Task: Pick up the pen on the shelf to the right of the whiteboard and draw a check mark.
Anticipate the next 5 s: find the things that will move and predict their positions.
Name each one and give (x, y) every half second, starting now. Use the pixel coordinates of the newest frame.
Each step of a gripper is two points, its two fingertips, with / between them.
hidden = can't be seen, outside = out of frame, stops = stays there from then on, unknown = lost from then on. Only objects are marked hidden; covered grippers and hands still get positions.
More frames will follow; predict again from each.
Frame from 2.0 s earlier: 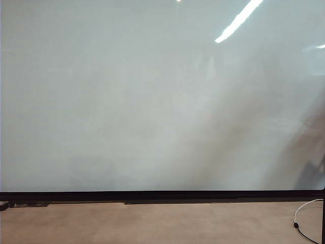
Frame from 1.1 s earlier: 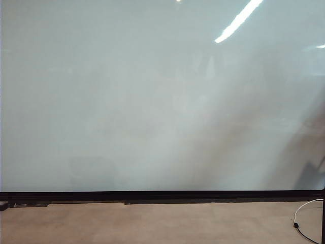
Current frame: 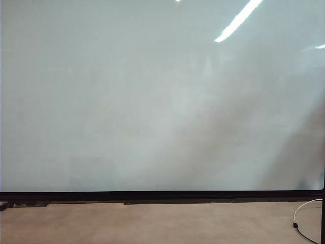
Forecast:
white marker pen: hidden hidden hidden (302, 53) (249, 53) (212, 66) (198, 73) (189, 74) (191, 77) (190, 80) (190, 83)
robot's right gripper: outside outside outside (310, 46)/(314, 47) (262, 45)/(265, 47) (218, 61)/(221, 64) (206, 68)/(208, 70) (196, 71)/(198, 73) (197, 73)/(199, 75) (198, 75)/(200, 77) (197, 78)/(200, 80)

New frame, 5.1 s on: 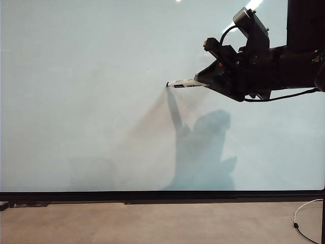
white marker pen: (189, 83) (189, 83) (198, 92) (204, 97) (204, 94) (205, 94) (208, 91) (212, 81) (218, 69) (226, 61) (229, 58)
robot's right gripper: (197, 78)/(200, 80) (198, 79)/(201, 81) (204, 88)/(207, 89) (211, 93)/(213, 95) (211, 89)/(213, 91) (212, 89)/(215, 91) (216, 85)/(219, 87) (219, 76)/(221, 78) (228, 62)/(231, 64) (238, 50)/(241, 51) (238, 48)/(240, 50)

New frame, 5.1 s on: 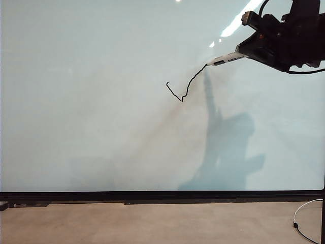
white marker pen: (230, 57) (247, 67) (272, 64) (295, 58) (308, 62) (315, 66) (319, 66) hidden hidden hidden hidden
robot's right gripper: (237, 49)/(240, 50) (256, 58)/(259, 59) (287, 57)/(290, 58) (307, 45)/(311, 46) outside outside outside outside outside outside outside

